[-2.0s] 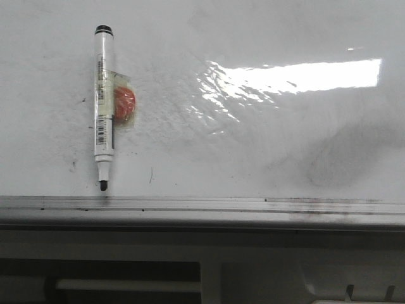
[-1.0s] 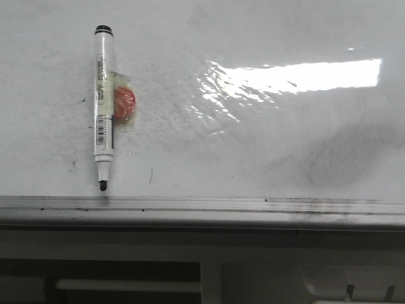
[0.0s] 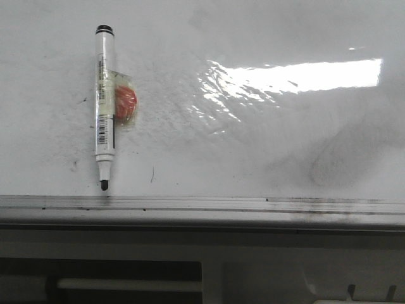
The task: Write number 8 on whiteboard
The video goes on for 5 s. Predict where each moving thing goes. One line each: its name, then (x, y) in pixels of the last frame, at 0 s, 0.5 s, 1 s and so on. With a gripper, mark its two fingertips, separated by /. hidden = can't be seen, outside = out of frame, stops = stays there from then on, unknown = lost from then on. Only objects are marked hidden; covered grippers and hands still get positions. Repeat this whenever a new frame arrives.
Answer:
white marker with red magnet: (108, 106) (108, 106) (108, 104) (140, 70) (193, 14) (204, 3) (212, 3) (253, 2) (295, 2) (302, 3) (314, 12)
black robot gripper: outside (72, 105)/(35, 128) (109, 146)/(82, 158) (156, 147)/(129, 153) (209, 120)/(174, 126) (219, 108)/(185, 114) (213, 72)/(184, 79) outside outside (316, 11)/(297, 0) (307, 32)/(299, 11)

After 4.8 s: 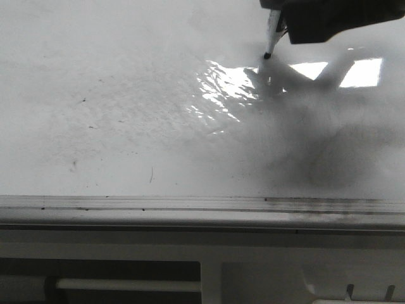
white marker with red magnet: (280, 3) (365, 25) (330, 11) hidden (268, 3) (193, 3) (136, 7) (128, 17) (119, 42) (110, 76) (105, 75)
black robot gripper: (288, 27)/(263, 0) (337, 39)/(354, 29) outside outside (291, 0)/(266, 0) (219, 20)/(199, 30) (171, 64)/(147, 73) (166, 100)/(137, 104) (153, 129)/(126, 130) (137, 159)/(113, 156) (127, 135)/(103, 130)

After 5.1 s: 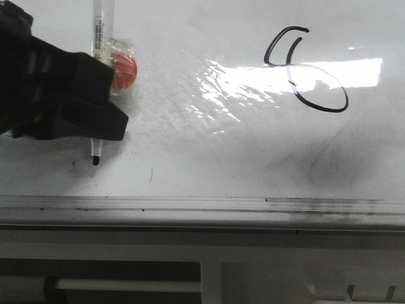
white marker with red magnet: (104, 73) (151, 75) (151, 93) stops
black robot gripper: (125, 128)/(101, 122) (172, 126)/(149, 122) (195, 120)/(151, 125) (80, 3)/(20, 35) outside outside outside outside outside outside outside

